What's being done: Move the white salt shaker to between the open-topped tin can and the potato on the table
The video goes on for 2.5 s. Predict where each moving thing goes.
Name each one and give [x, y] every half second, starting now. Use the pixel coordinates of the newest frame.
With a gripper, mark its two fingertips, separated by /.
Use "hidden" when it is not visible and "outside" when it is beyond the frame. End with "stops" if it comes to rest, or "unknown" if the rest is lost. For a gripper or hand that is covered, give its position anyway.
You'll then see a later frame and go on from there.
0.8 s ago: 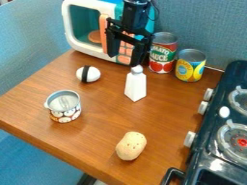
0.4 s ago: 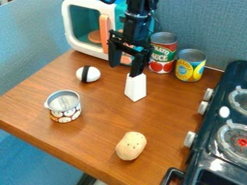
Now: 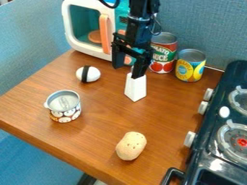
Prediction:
white salt shaker: [135, 84] [135, 84] [135, 79] [125, 91] [114, 103] [104, 115]
black robot gripper: [117, 68]/[135, 78] [125, 72]/[138, 81] [124, 68]/[137, 76] [113, 80]/[126, 88] [102, 92]/[115, 101] [91, 104]/[104, 114]

